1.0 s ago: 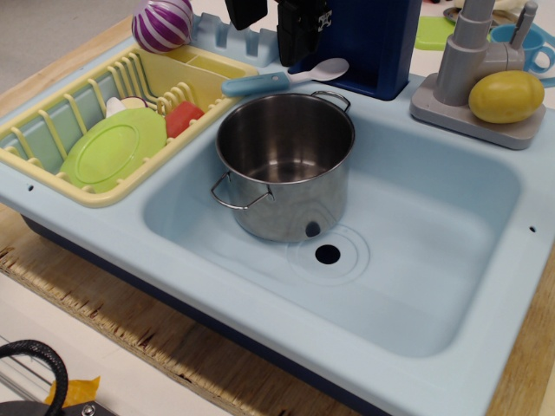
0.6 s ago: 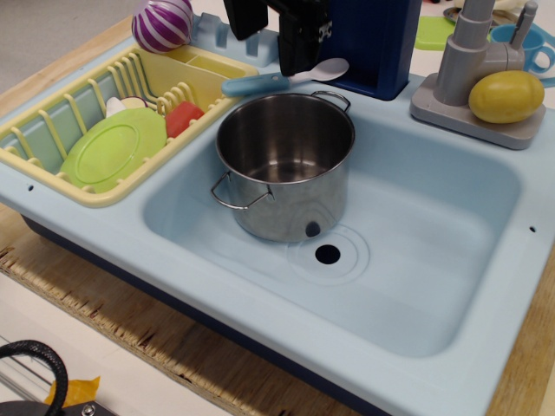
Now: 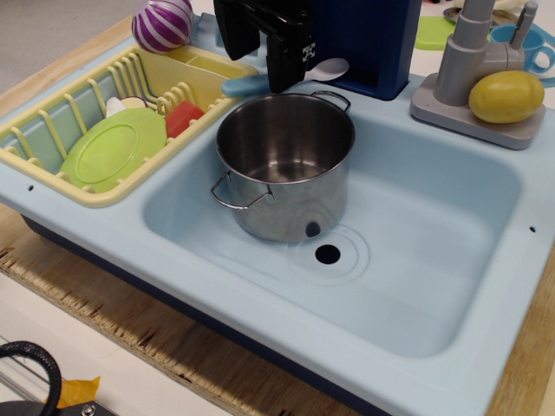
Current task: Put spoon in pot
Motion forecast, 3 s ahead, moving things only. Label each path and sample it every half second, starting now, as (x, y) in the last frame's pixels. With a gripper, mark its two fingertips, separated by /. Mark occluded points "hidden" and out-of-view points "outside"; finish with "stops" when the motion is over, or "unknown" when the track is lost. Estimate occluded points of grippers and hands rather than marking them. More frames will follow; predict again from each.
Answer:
white spoon with blue handle: (285, 79) (285, 78) (281, 73) (277, 69) (280, 62) (265, 41) (249, 61)
black robot gripper: (244, 55)/(284, 88) (244, 59)/(280, 89) (247, 61)/(277, 87) (253, 63)/(273, 83) (262, 62)/(278, 76) (248, 40)/(267, 56) (232, 55)/(253, 74)

